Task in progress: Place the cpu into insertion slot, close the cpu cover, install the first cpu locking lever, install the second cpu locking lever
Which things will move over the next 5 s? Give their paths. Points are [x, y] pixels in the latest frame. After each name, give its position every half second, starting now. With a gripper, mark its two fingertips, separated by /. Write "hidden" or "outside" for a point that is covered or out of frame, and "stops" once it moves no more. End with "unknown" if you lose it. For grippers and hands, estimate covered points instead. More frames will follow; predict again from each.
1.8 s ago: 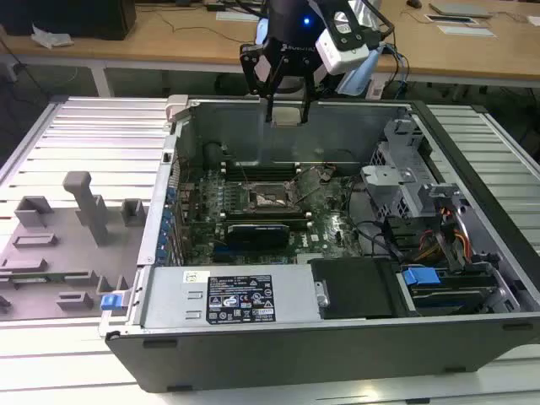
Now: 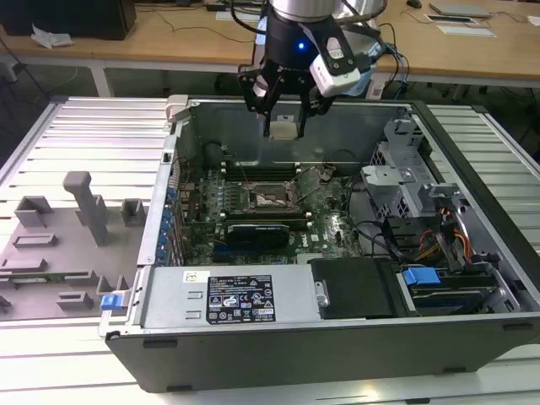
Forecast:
silver square CPU: [283, 131] [282, 142] [281, 147] [280, 154] [279, 160] [278, 164] [276, 167] [275, 170] stops
gripper: [297, 135]/[268, 134] [295, 146]/[267, 145] [295, 151]/[267, 150] [294, 157]/[267, 156] [292, 164]/[265, 163] [289, 169]/[263, 168] [288, 172]/[262, 171] [289, 173]/[263, 170] [289, 174]/[264, 170] [290, 176]/[265, 170] [291, 178]/[267, 170]

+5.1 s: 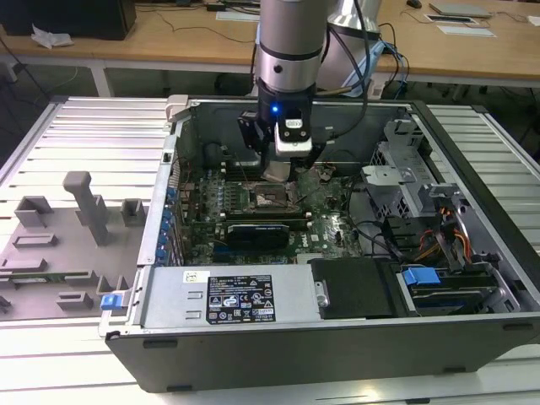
silver square CPU: [277, 172] [277, 173] [277, 175] [278, 176] [278, 177] [279, 179] [280, 180] [280, 181] [281, 183] stops
gripper: [291, 179]/[267, 170] [291, 181]/[269, 171] [291, 184]/[271, 171] [291, 186]/[273, 172] [291, 188]/[275, 173] [289, 189]/[275, 173] [289, 191]/[277, 174] [288, 193]/[279, 175] [286, 195]/[280, 177] [284, 198]/[280, 179] [281, 199]/[278, 181]

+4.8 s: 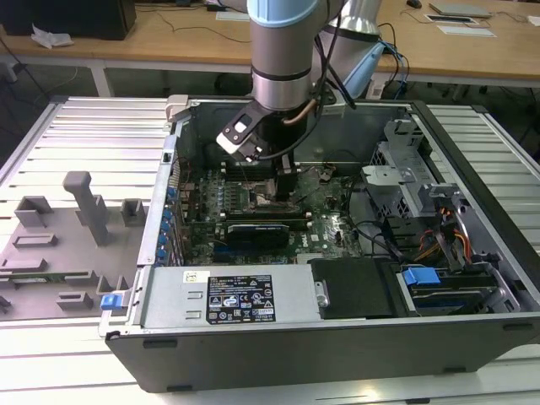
silver square CPU: [279, 186] [277, 187] [275, 188] [273, 189] [272, 191] stops
gripper: [282, 199]/[279, 181] [279, 200]/[276, 182] [276, 200]/[274, 182] [274, 200]/[272, 182] [273, 202]/[271, 184] stops

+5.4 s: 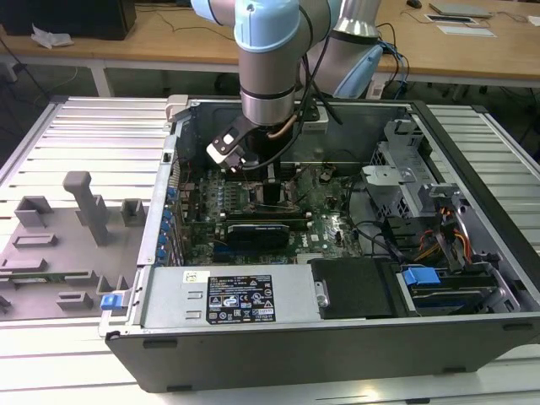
gripper: [271, 206]/[269, 187] [271, 205]/[269, 185] [271, 203]/[270, 182] [271, 201]/[270, 184] [271, 196]/[270, 190] [271, 193]/[271, 193] [271, 189]/[271, 189] [272, 182]/[272, 182] [272, 175]/[272, 175] stops

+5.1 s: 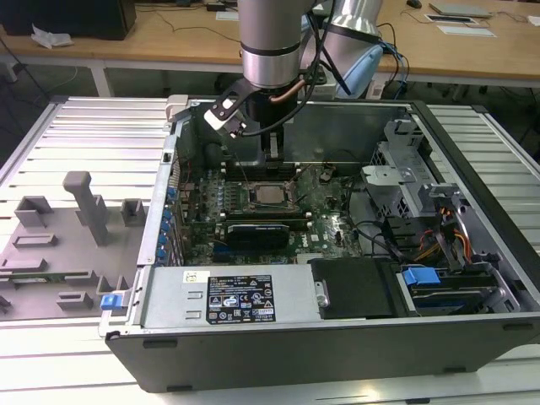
gripper: [272, 175]/[272, 175] [273, 172]/[273, 171] [273, 165]/[273, 164] [278, 164]/[278, 164] [283, 164]/[283, 164] [287, 164]/[287, 164] [291, 165]/[291, 164] [295, 165]/[295, 164] [298, 165]/[298, 165] [303, 165]/[303, 165] [309, 165]/[309, 165]

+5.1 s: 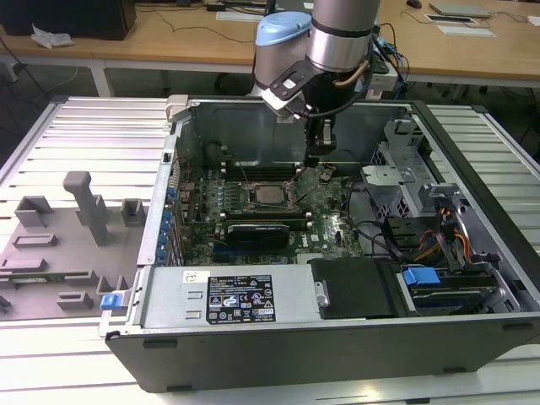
gripper: [310, 165]/[310, 165] [319, 165]/[319, 165] [322, 167]/[322, 166] [324, 171]/[324, 171] [325, 176]/[324, 175] [324, 177]/[323, 177] [323, 177]/[323, 177] [322, 177]/[321, 177] stops

